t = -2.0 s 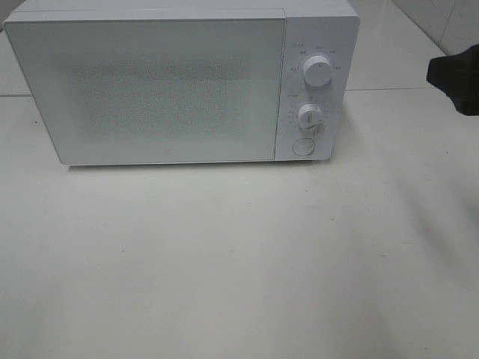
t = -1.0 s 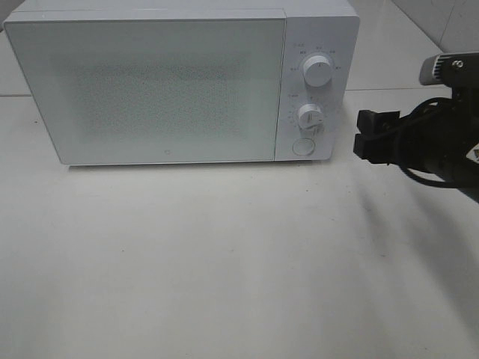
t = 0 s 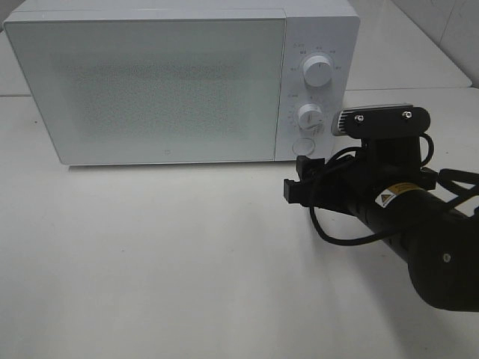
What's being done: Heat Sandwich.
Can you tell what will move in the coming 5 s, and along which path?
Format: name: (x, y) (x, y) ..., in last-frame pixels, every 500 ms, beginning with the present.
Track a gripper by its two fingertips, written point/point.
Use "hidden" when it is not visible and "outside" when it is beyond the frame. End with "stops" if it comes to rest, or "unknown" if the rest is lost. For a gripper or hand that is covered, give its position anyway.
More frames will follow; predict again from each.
white microwave door: (156, 91) (156, 91) (156, 91) (156, 91) (156, 91) (156, 91) (156, 91) (156, 91) (156, 91) (156, 91) (141, 121)
black robot gripper: (331, 165)/(337, 165) (329, 165)/(334, 167) (328, 165)/(331, 168) (326, 165)/(328, 168) (325, 165)/(325, 169) (317, 147)/(317, 151) (307, 150)/(307, 154) (305, 146)/(305, 151) (303, 144)/(303, 148) stops

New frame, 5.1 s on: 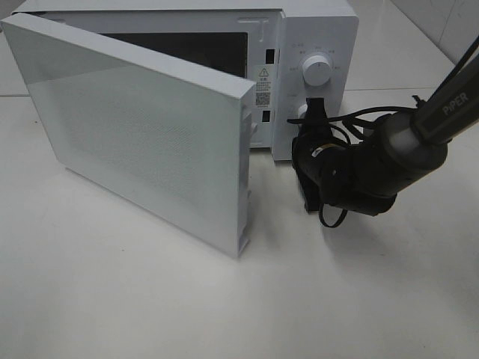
white microwave door: (137, 129) (109, 153) (81, 177) stops
black robot gripper: (299, 144)/(299, 148) (300, 143)/(300, 147) (301, 142)/(301, 147) (293, 142)/(293, 147) (290, 156)/(293, 159) (295, 163)/(300, 168) (300, 171)/(307, 176) (312, 161)/(321, 183) (321, 152)/(337, 190) (322, 150)/(343, 200) (321, 135)/(334, 194)

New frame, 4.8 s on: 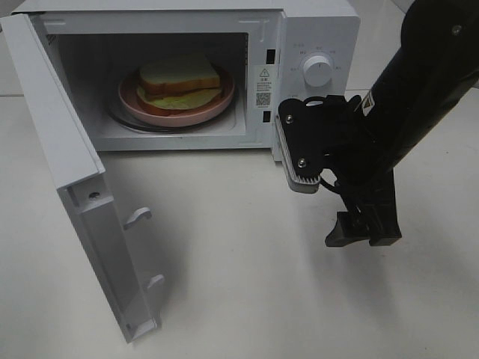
black robot gripper: (323, 150)/(338, 209) (316, 112)/(328, 172) (284, 95)/(294, 151) (248, 86)/(256, 137) (221, 86)/(228, 133) (198, 87)/(205, 128) (193, 90)/(198, 127) (188, 94)/(192, 126) (185, 99)/(187, 125) (187, 108)/(189, 123) (190, 114)/(191, 125)

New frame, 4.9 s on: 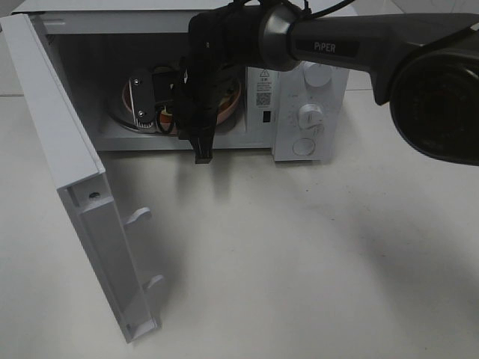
pink plate with sandwich: (182, 96) (182, 98) (180, 102) (178, 110) (176, 122) (196, 133) (240, 162) (291, 180) (366, 173) (417, 175) (461, 181)
black robot gripper: (189, 114)/(190, 124) (194, 116)/(195, 126) (201, 118)/(203, 128) (206, 127)/(210, 137) (210, 142)/(213, 152) (235, 155)/(239, 164) (294, 186)/(298, 196) (358, 206)/(362, 217) (427, 199)/(431, 209) (452, 198)/(453, 208) (466, 201)/(464, 211)

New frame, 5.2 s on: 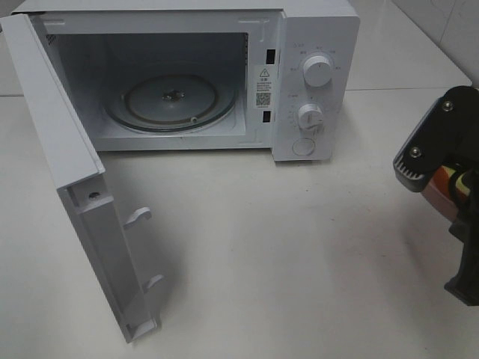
pink plate with sandwich: (478, 183) (478, 183) (478, 183) (478, 198) (478, 215) (478, 223) stops
black robot gripper: (472, 202)/(469, 212) (478, 193)/(478, 202) (478, 188)/(477, 197) (463, 197)/(457, 205) (458, 213)/(451, 220) (458, 226)/(448, 233) (459, 224)/(437, 233) (463, 219)/(426, 230) (474, 202)/(416, 215) (478, 184)/(435, 200) outside

